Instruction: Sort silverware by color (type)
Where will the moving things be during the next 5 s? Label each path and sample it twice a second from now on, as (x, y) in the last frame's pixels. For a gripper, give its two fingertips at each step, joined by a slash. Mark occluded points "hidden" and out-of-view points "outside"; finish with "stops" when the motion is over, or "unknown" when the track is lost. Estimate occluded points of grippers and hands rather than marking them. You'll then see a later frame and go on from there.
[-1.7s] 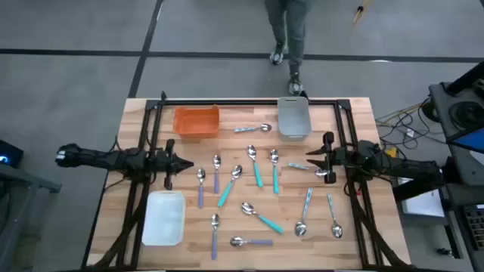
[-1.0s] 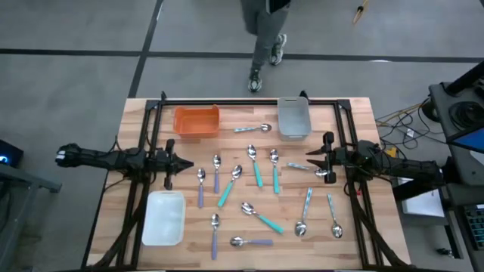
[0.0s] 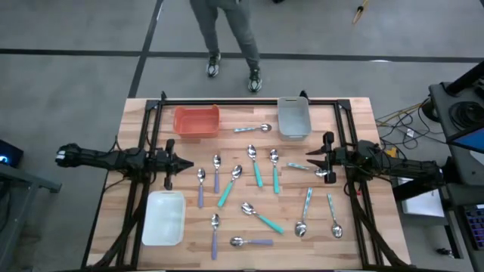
robot's left gripper: (194, 165)/(194, 165) (194, 165)/(194, 165) (194, 165)/(194, 165) (194, 165)/(194, 165) (194, 165)/(194, 165) (194, 165)/(194, 165) (189, 158)/(189, 158) (175, 147)/(175, 147) (178, 149)/(178, 149) stops
robot's right gripper: (303, 162)/(303, 157) (303, 162)/(303, 157) (303, 162)/(303, 157) (303, 162)/(303, 157) (303, 162)/(303, 157) (303, 162)/(303, 157) (305, 159)/(304, 154) (307, 152)/(306, 148) (301, 147)/(300, 144) (289, 151)/(290, 149) (284, 156)/(286, 154)

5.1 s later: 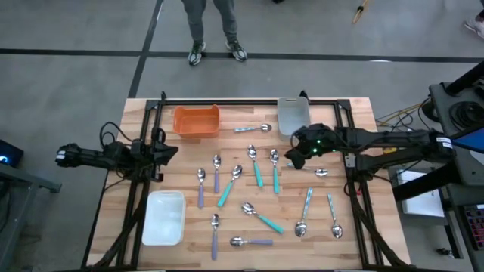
teal-handled spoon: (275, 171) (275, 171) (275, 171) (275, 171) (275, 171) (275, 171) (275, 171) (275, 171) (275, 172) (276, 172) (269, 161)
robot's right gripper: (283, 156)/(285, 154) (280, 160)/(283, 159) (279, 164)/(282, 162) (271, 164)/(273, 163) (267, 170)/(270, 169) (272, 170)/(276, 168) (272, 171)/(278, 168) (272, 172)/(278, 170) (274, 171)/(275, 171) (273, 170)/(274, 170) (267, 160)/(268, 160)

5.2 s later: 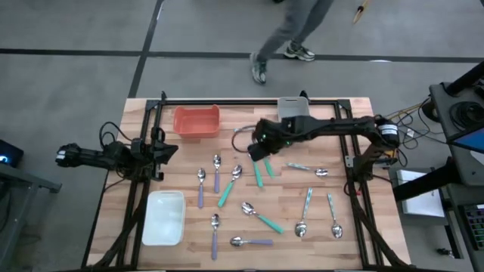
teal-handled spoon: (264, 155) (267, 128) (276, 122) (284, 117) (293, 111) (293, 112) (294, 112) (293, 114) (292, 116) (291, 118) (291, 120)
robot's right gripper: (259, 150)/(260, 150) (267, 123)/(268, 122) (291, 110)/(292, 110) (290, 116)/(291, 116) (292, 113)/(293, 113) (293, 112)/(295, 112) (292, 113)/(293, 113) (289, 116)/(291, 116) (288, 117)/(290, 116) (292, 114)/(293, 113) (291, 115)/(293, 113)

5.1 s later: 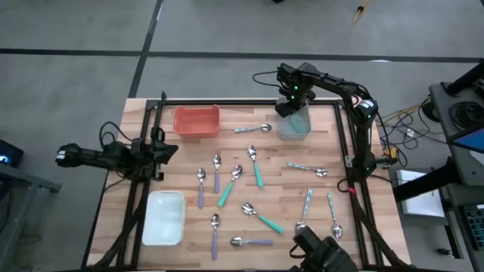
robot's left gripper: (179, 148)/(179, 148) (184, 151)/(184, 151) (202, 152)/(202, 152) (208, 170)/(208, 170) (208, 178)/(208, 178) (205, 186)/(205, 186) (202, 184)/(203, 185) (200, 180)/(205, 182) stops
robot's right gripper: (290, 115)/(293, 113) (279, 114)/(281, 111) (275, 135)/(276, 132) (281, 144)/(282, 141) stops

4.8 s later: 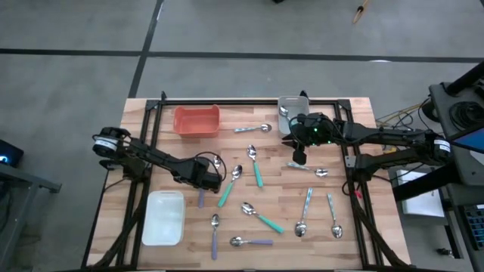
purple-handled spoon: (202, 187) (206, 185) (212, 182) (215, 185) (216, 186) (216, 183) (214, 181) stops
robot's left gripper: (201, 180)/(205, 181) (203, 178)/(204, 179) (213, 169)/(213, 169) (217, 178)/(217, 178) (210, 181)/(212, 181) (211, 180)/(219, 182) (211, 180)/(217, 182) (207, 180)/(212, 182) (203, 180)/(208, 181) (207, 181)/(212, 183) (208, 183)/(213, 184)

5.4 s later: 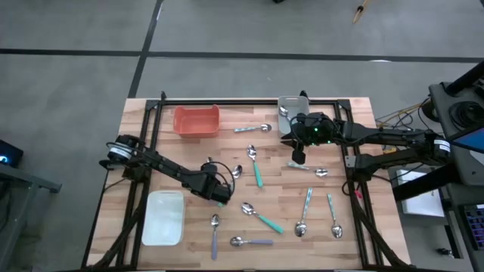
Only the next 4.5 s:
purple-handled spoon: (213, 181) (214, 180) (228, 163) (229, 178) (226, 188) (223, 192) (225, 189) (226, 186) (228, 184) (238, 179)
robot's left gripper: (209, 183)/(212, 184) (210, 179)/(211, 179) (234, 167)/(235, 168) (244, 182)/(243, 183) (232, 188)/(232, 189) (225, 193)/(225, 194) (227, 187)/(227, 188) (231, 182)/(231, 183) (231, 181)/(231, 183) (230, 168)/(230, 175)
robot's right gripper: (280, 142)/(281, 139) (281, 142)/(281, 140) (277, 146)/(277, 143) (272, 153)/(272, 152) (254, 157)/(254, 157) (251, 178)/(246, 173) (243, 178)/(236, 169) (238, 186)/(231, 180) (232, 182)/(231, 181) (234, 168)/(234, 167)

